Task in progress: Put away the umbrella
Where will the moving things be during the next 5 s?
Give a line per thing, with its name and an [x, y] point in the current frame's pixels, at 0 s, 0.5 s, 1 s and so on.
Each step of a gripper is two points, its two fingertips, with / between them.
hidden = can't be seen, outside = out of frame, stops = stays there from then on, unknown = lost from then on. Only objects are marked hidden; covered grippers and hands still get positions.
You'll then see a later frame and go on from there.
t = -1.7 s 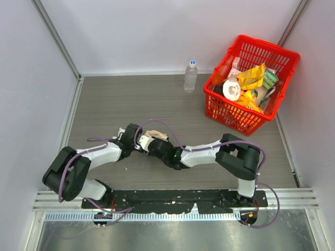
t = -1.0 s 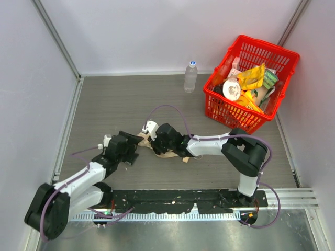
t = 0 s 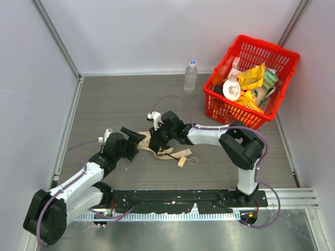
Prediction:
robot's left gripper: [138, 149]/[144, 136] [139, 147]/[146, 134] [143, 146]/[149, 134] [148, 140]/[149, 139] [146, 141]/[147, 139] [145, 142]/[146, 138] [131, 149]/[141, 136] [138, 150]/[147, 136] [143, 143]/[150, 128] [145, 145]/[152, 130] [150, 139]/[151, 138]

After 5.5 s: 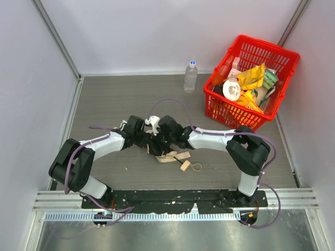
beige and black folding umbrella: [164, 149] [164, 145] [164, 147] [164, 151] [165, 153] [166, 155] [166, 156] [167, 156] [167, 156] [168, 158] [163, 158]
robot's left gripper: [151, 142]/[152, 140] [153, 143]/[154, 140] [148, 151]/[154, 138] [143, 150]/[152, 136] [148, 154]/[157, 140] [154, 148]/[155, 146] [154, 149]/[156, 144] [154, 151]/[157, 145] [152, 155]/[158, 141] [152, 155]/[157, 147] [148, 154]/[151, 149]
robot's right gripper: [151, 153]/[158, 144] [157, 144]/[160, 141] [156, 146]/[158, 144] [156, 149]/[157, 148] [156, 151]/[157, 151] [157, 151]/[158, 151] [152, 155]/[160, 150] [159, 155]/[161, 153] [157, 155]/[160, 152] [156, 158]/[159, 155] [151, 161]/[160, 154]

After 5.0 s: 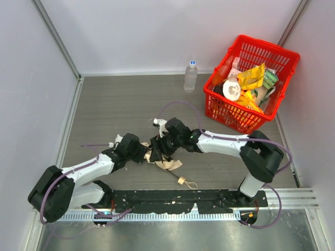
beige and black folding umbrella: [162, 158] [155, 138] [151, 110] [151, 103] [151, 101] [152, 105] [158, 119] [156, 142] [159, 153] [162, 159] [162, 161]
robot's left gripper: [148, 153]/[150, 149] [146, 132]/[147, 128] [142, 104]/[141, 100] [143, 95]/[140, 91] [142, 93]/[140, 89] [142, 92]/[139, 89] [151, 104]/[149, 100] [145, 137]/[148, 133] [146, 147]/[150, 143] [152, 151]/[157, 147] [153, 155]/[158, 152]
robot's right gripper: [151, 159]/[160, 153] [159, 137]/[171, 135] [190, 115]/[201, 123] [169, 121]/[169, 134] [159, 126]/[155, 140] [151, 125]/[148, 133] [155, 123]/[155, 123] [157, 125]/[157, 125] [160, 138]/[160, 138] [161, 147]/[161, 147] [156, 153]/[156, 153]

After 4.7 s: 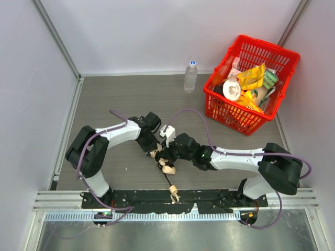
beige and black folding umbrella: [163, 161] [162, 160] [161, 161] [160, 162] [160, 162] [164, 155] [169, 147] [168, 151] stops
robot's left gripper: [153, 155]/[158, 152] [151, 156]/[155, 153] [151, 157]/[155, 154] [150, 157]/[155, 154] [150, 158]/[155, 154] [150, 157]/[155, 154] [161, 141]/[164, 137] [158, 146]/[161, 142] stops
robot's right gripper: [159, 153]/[159, 153] [153, 154]/[153, 154] [153, 157]/[153, 157] [151, 161]/[151, 161] [150, 163]/[150, 163] [146, 170]/[146, 169] [150, 172]/[151, 170] [182, 129]/[191, 132] [177, 143]/[182, 146] [173, 140]/[174, 141] [170, 133]/[170, 133]

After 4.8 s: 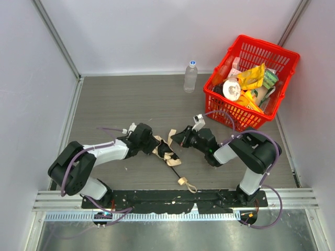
beige and black folding umbrella: [167, 153] [169, 153] [172, 153] [168, 159] [167, 161] [168, 160] [169, 158] [169, 157] [161, 148] [152, 130] [155, 134]
robot's left gripper: [157, 148]/[161, 144] [158, 149]/[161, 145] [162, 150]/[165, 145] [161, 155]/[165, 151] [159, 156]/[164, 153] [159, 156]/[164, 152] [161, 156]/[165, 151] [162, 152]/[166, 148] [148, 147]/[152, 144] [146, 112]/[153, 113] [147, 141]/[153, 144]
robot's right gripper: [172, 136]/[172, 136] [170, 137]/[170, 137] [168, 140]/[168, 140] [160, 156]/[160, 156] [156, 161]/[156, 161] [158, 161]/[158, 161] [159, 162]/[160, 160] [166, 161]/[166, 160] [173, 142]/[176, 140] [194, 142]/[198, 140] [195, 144]/[199, 143]

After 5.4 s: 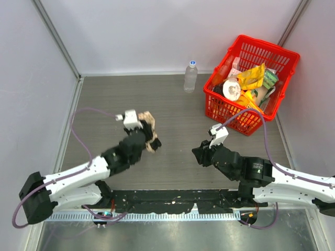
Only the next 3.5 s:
beige and black folding umbrella: [149, 131] [108, 102] [106, 95] [115, 95] [115, 95] [115, 95] [120, 103] [119, 104]
robot's left gripper: [142, 124]/[149, 123] [99, 103]/[105, 104] [103, 91]/[106, 97] [117, 87]/[132, 93] [118, 87]/[123, 85] [115, 87]/[115, 87] [122, 101]/[122, 101] [116, 93]/[123, 86]
robot's right gripper: [193, 149]/[197, 148] [197, 147]/[201, 145] [209, 144]/[215, 142] [205, 145]/[210, 143] [202, 147]/[206, 145] [203, 148]/[208, 146] [199, 149]/[203, 147] [198, 150]/[203, 148]

